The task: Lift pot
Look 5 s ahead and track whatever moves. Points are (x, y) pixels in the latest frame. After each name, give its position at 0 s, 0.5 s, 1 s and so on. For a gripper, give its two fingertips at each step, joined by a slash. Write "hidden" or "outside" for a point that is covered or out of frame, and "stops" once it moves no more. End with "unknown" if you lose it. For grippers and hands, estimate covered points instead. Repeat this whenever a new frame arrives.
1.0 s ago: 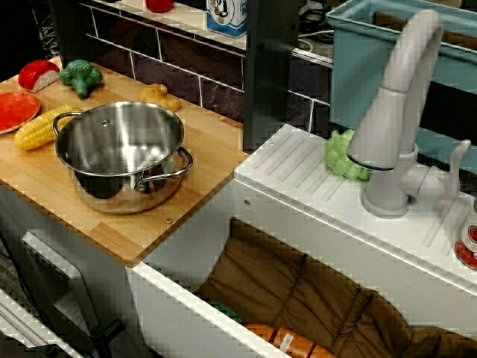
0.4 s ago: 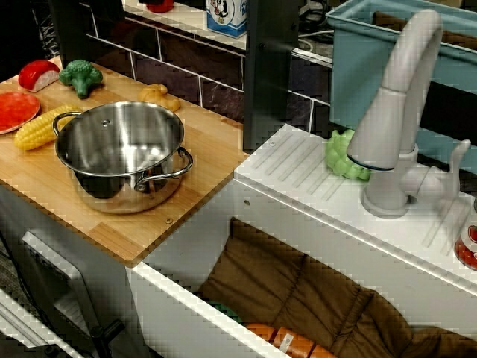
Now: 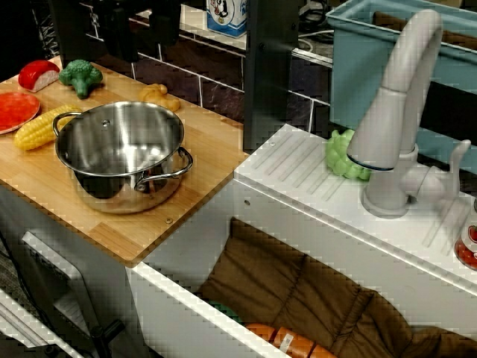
stainless steel pot: (121, 156) (121, 156) (121, 156) (121, 156) (121, 156) (121, 156) (121, 156) (121, 156) (114, 160) (110, 164) (104, 169)
black robot gripper: (127, 60)/(165, 43) (129, 64)/(166, 48) (150, 84)/(184, 67) (150, 94)/(184, 80) (153, 107)/(189, 92) (159, 100)/(195, 86) (157, 122)/(189, 110) (142, 114)/(174, 103) (127, 129)/(161, 114) (121, 140)/(155, 122) (129, 140)/(150, 128)

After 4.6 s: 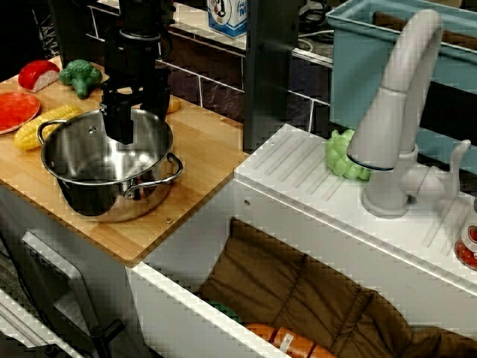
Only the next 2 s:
stainless steel pot: (110, 164) (102, 170) (97, 170) (96, 164) (95, 165)
black robot gripper: (121, 141)/(155, 123) (131, 140)/(149, 129) (135, 133)/(144, 127) (132, 121)/(141, 115) (130, 122)/(139, 116)

